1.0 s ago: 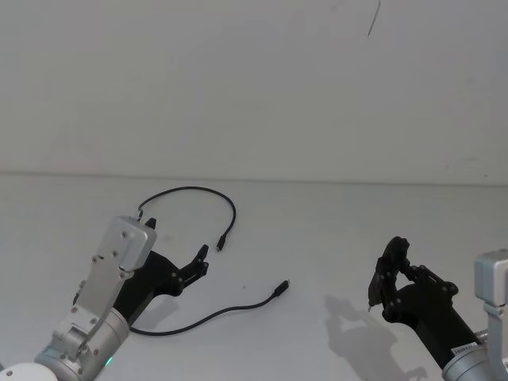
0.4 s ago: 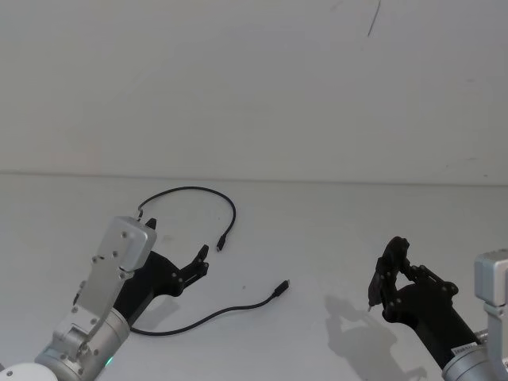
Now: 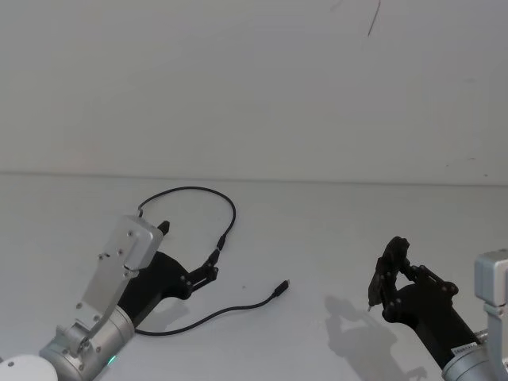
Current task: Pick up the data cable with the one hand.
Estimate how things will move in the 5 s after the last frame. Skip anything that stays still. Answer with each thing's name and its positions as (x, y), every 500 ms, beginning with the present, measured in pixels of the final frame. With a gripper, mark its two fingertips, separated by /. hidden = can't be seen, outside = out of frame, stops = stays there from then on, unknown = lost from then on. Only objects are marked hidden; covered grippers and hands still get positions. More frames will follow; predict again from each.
robot's left gripper: (170, 223)/(217, 252) (202, 243)/(241, 279) (225, 282)/(255, 324) (225, 293)/(250, 338) (224, 293)/(247, 337) (224, 292)/(247, 334) (233, 293)/(250, 321) (240, 301)/(245, 310) (241, 303)/(242, 305) (240, 288)/(242, 291) (218, 304)/(219, 308)

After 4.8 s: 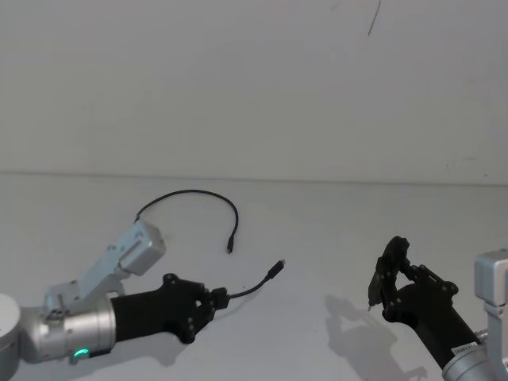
black data cable: (185, 258) (177, 275) (182, 287) (183, 291) stops
black electric screwdriver: (387, 270) (387, 270) (387, 270) (382, 271) (368, 281) (363, 277) (359, 264) (348, 263) (338, 266) (345, 262) (344, 257)
robot's left gripper: (228, 295)/(230, 298) (214, 318)/(216, 322) (222, 337)/(224, 341) (225, 343)/(226, 348) stops
robot's right gripper: (383, 263)/(397, 260) (383, 263)/(397, 260) (383, 263)/(397, 260) (379, 264)/(393, 261) (366, 271)/(378, 269) (361, 266)/(372, 265) (358, 252)/(368, 251) (347, 251)/(357, 250) (337, 255)/(348, 253) (344, 250)/(355, 249) (344, 245)/(355, 244)

